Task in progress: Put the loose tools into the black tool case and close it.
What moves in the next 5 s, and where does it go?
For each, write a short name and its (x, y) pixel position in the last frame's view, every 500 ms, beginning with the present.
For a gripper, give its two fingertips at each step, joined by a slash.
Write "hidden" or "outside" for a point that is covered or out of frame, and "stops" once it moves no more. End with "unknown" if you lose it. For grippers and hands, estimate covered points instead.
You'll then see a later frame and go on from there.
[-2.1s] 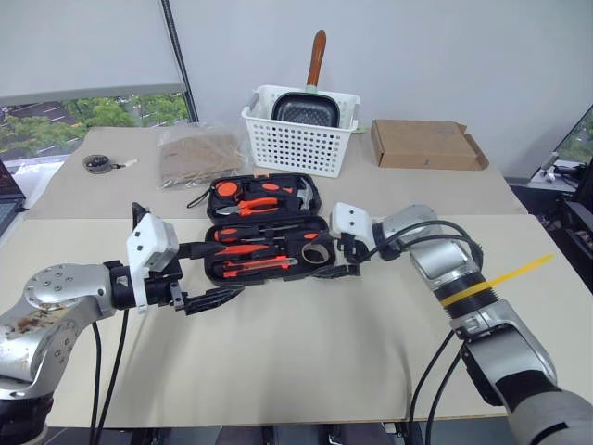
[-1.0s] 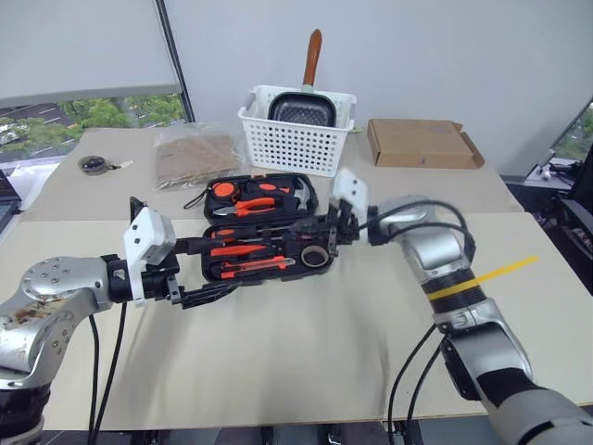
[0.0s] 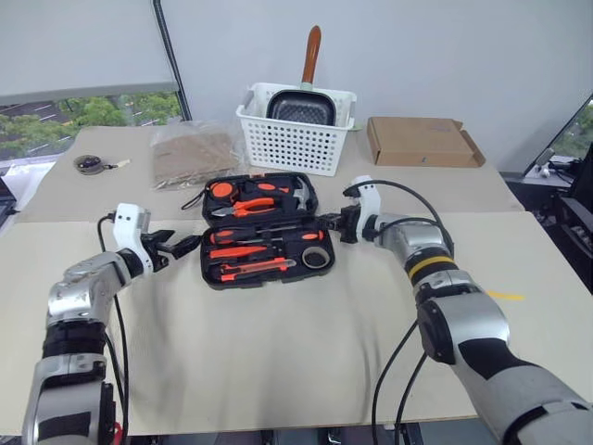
black tool case: (265, 230) (262, 231) (263, 232) (267, 233) (269, 238) (268, 250) (271, 255) (273, 254) (271, 255) (266, 256) (265, 256)
left gripper: (175, 232)/(202, 237) (191, 232)/(214, 237) (203, 232)/(206, 235) (205, 235)/(208, 237) (216, 245)/(218, 248) (229, 265)/(232, 267) (223, 269)/(226, 272) (204, 242)/(207, 244) (197, 216)/(200, 218) (207, 213)/(209, 216) (210, 214)/(212, 217)
right gripper: (314, 218)/(315, 222) (318, 218)/(319, 221) (325, 229)/(326, 232) (334, 226)/(335, 230) (335, 249)/(335, 253) (337, 276)/(338, 279) (344, 278)/(345, 281) (346, 250)/(347, 252) (335, 224)/(336, 227) (324, 222)/(325, 225) (320, 223)/(321, 227)

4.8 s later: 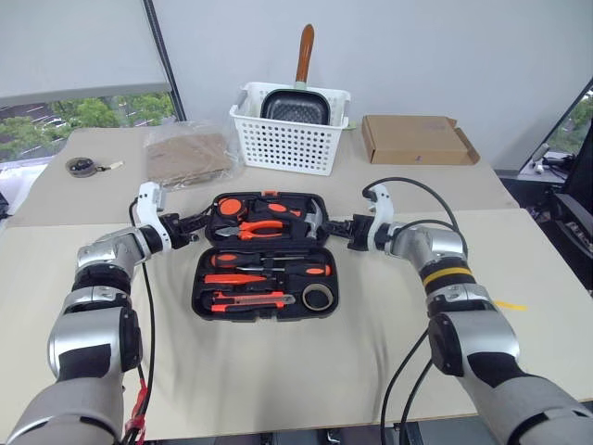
black tool case: (266, 256) (263, 256) (264, 256) (265, 254) (265, 249) (264, 241) (261, 240) (258, 260) (261, 270) (271, 271) (260, 245)
left gripper: (209, 215)/(211, 218) (211, 213)/(213, 216) (209, 218)/(211, 221) (208, 218)/(210, 221) (206, 211)/(208, 215) (201, 203)/(203, 207) (194, 206)/(197, 211) (189, 228)/(202, 257) (140, 248)/(170, 280) (110, 185)/(154, 208) (222, 178)/(253, 206)
right gripper: (321, 224)/(322, 228) (320, 222)/(321, 225) (320, 222)/(321, 225) (319, 222)/(320, 225) (320, 217)/(321, 220) (324, 212)/(325, 215) (325, 213)/(324, 218) (328, 235)/(326, 247) (350, 283)/(348, 305) (317, 311)/(313, 335) (317, 243)/(307, 260)

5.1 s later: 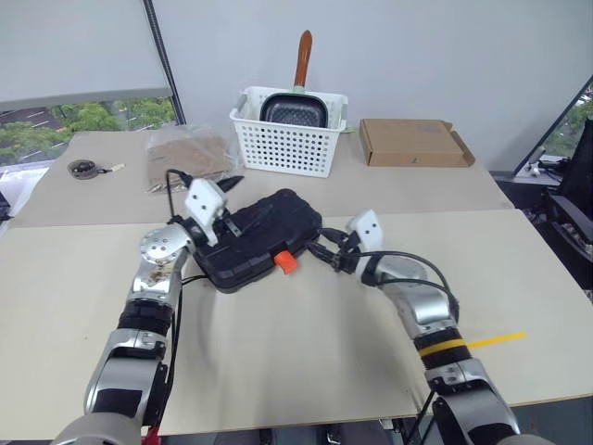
left gripper: (245, 176)/(273, 206) (267, 200)/(293, 232) (267, 200)/(294, 230) (266, 200)/(293, 229) (261, 199)/(288, 227) (259, 198)/(286, 226) (257, 197)/(284, 225) (255, 197)/(283, 225) stops
right gripper: (317, 230)/(306, 245) (302, 266)/(287, 280) (305, 261)/(280, 282) (298, 266)/(283, 277) (293, 264)/(281, 274) (290, 262)/(278, 272) (289, 260)/(277, 270) (288, 249)/(273, 264) (291, 241)/(271, 262) (286, 247)/(274, 261) (281, 254)/(277, 259)

